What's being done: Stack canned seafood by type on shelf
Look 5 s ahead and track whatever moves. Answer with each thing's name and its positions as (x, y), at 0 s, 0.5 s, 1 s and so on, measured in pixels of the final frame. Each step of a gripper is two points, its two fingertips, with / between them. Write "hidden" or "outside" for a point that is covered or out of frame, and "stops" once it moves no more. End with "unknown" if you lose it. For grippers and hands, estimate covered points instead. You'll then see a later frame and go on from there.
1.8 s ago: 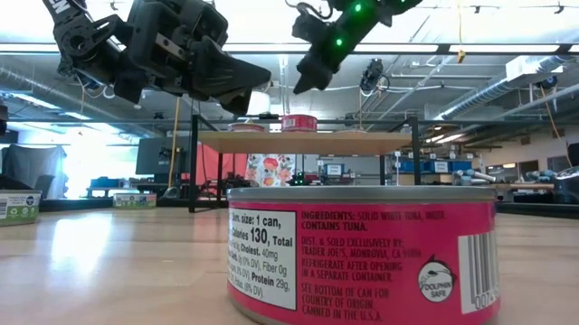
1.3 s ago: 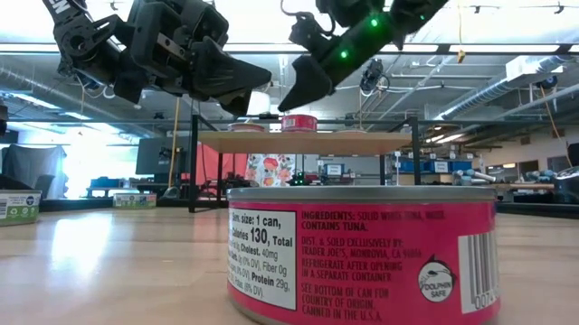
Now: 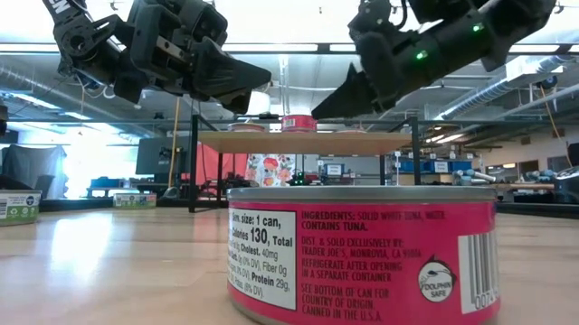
robot's left gripper: (268, 75)/(268, 75) (268, 73)/(268, 73) (268, 73)/(268, 73) (268, 73)/(268, 73) (265, 75)/(265, 75) (255, 70)/(255, 70) (221, 80)/(221, 80) (150, 97)/(150, 97) (28, 90)/(28, 90) outside outside
robot's right gripper: (313, 115)/(313, 115) (318, 107)/(319, 108) (320, 111)/(320, 111) (321, 111)/(321, 112) (337, 118)/(336, 119) (350, 125)/(349, 126) (355, 121)/(355, 122) (360, 125)/(359, 125) (361, 124)/(360, 125) (378, 141)/(377, 141) (393, 139)/(391, 140)

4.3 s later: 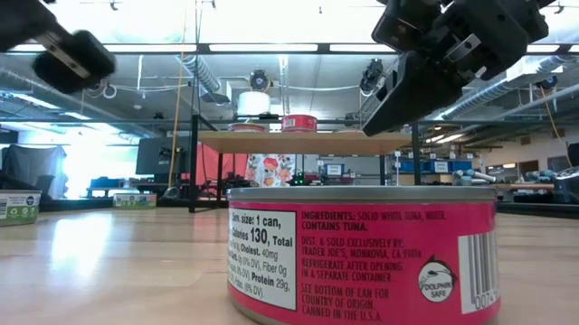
blue tuna can: hidden hidden hidden hidden hidden hidden hidden hidden (45, 207) (77, 207) (103, 207)
robot's left gripper: outside outside outside outside outside outside outside outside (113, 177)/(113, 177) (140, 160)/(140, 160) (106, 180)/(106, 180)
robot's right gripper: (367, 132)/(366, 133) (392, 140)/(390, 141) (394, 139)/(392, 140) (393, 139)/(391, 140) (393, 139)/(391, 140) (393, 139)/(391, 140) (391, 139)/(390, 140) (389, 137)/(388, 138) (387, 137)/(386, 138) (384, 134)/(382, 135) (375, 124)/(374, 125)

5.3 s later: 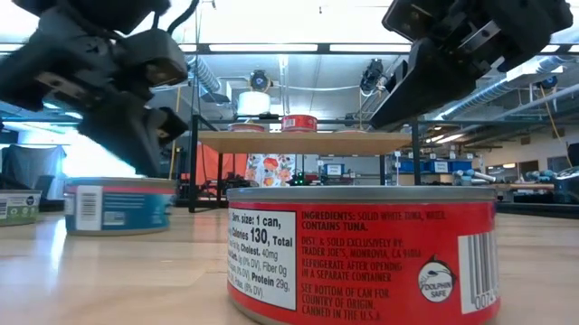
blue tuna can: (119, 207) (121, 207) (122, 207) (123, 206) (121, 197) (119, 188) (116, 182) (114, 184) (128, 185) (144, 185) (155, 185)
robot's left gripper: (155, 178)/(155, 178) (185, 147)/(184, 147) (161, 155)/(161, 155) (145, 182)/(145, 182) (136, 190)/(136, 190) (135, 193)/(135, 193) (129, 199)/(129, 199) (123, 193)/(123, 193) (126, 198)/(125, 198) (143, 186)/(142, 186) (151, 122)/(149, 121)
robot's right gripper: (371, 125)/(370, 126) (341, 100)/(340, 102) (263, 94)/(263, 95) (166, 106)/(168, 111) (103, 184)/(104, 184) (107, 146)/(109, 147) (110, 141)/(112, 142) (120, 138)/(122, 139) (119, 132)/(124, 135) (153, 81)/(163, 89) (220, 124)/(227, 126)

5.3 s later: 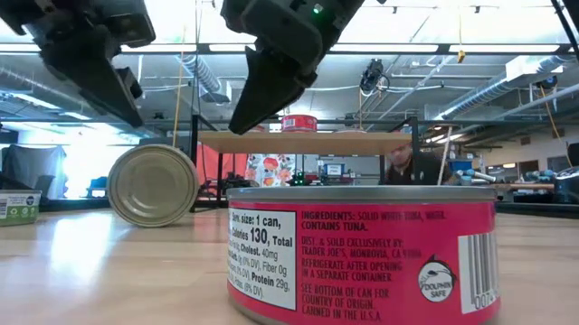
blue tuna can: (153, 185) (154, 185) (157, 185) (159, 185) (156, 185) (159, 169) (181, 131) (223, 86) (242, 82) (242, 93) (242, 104)
robot's left gripper: (139, 124)/(131, 113) (152, 148)/(135, 131) (163, 143)/(126, 143) (176, 137)/(129, 152) (174, 153)/(125, 163) (164, 171)/(128, 180) (191, 108)/(173, 114) (224, 79)/(222, 90) (244, 80)/(243, 93) (241, 99)/(240, 112) (242, 101)/(240, 116)
robot's right gripper: (234, 128)/(239, 130) (234, 127)/(240, 129) (234, 127)/(239, 129) (231, 124)/(236, 127) (229, 124)/(235, 127) (230, 125)/(235, 128) (266, 117)/(269, 117) (286, 103)/(289, 101) (289, 119)/(293, 116) stops

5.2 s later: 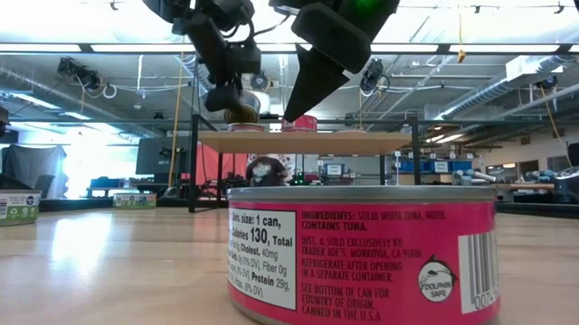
robot's left gripper: (243, 100)/(241, 114) (245, 107)/(244, 119) (251, 103)/(250, 114) (243, 108)/(243, 120) (247, 95)/(246, 109) (257, 80)/(259, 85) (301, 30)/(301, 30) (317, 19)/(317, 19) (310, 21)/(310, 21) (273, 9)/(273, 9) (147, 94)/(147, 93)
robot's right gripper: (289, 119)/(293, 116) (289, 117)/(293, 114) (289, 115)/(293, 113) (289, 116)/(293, 113) (289, 116)/(293, 113) (303, 105)/(305, 101) (319, 128)/(319, 127) (338, 107)/(338, 107) (354, 129)/(354, 130) (354, 133)/(354, 133) (345, 136)/(345, 137)

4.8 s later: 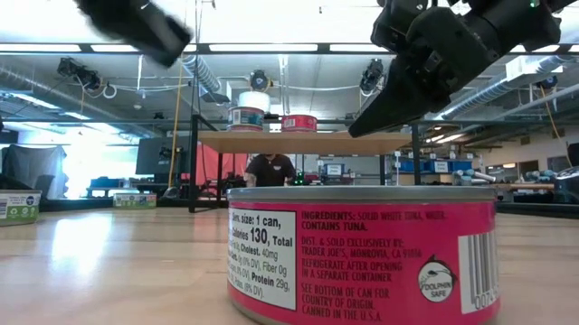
green seafood tin: (135, 201) (135, 201) (135, 201) (135, 201) (135, 201) (127, 201) (118, 201) (108, 202) stops
robot's left gripper: (176, 52)/(175, 51) (157, 104)/(157, 104) (148, 128)/(148, 128) (136, 165)/(136, 165) (125, 179)/(125, 179) (129, 193)/(129, 193) (108, 192)/(108, 192) (96, 189)/(96, 189) (97, 188)/(97, 188) (106, 170)/(106, 170) (87, 200)/(87, 200)

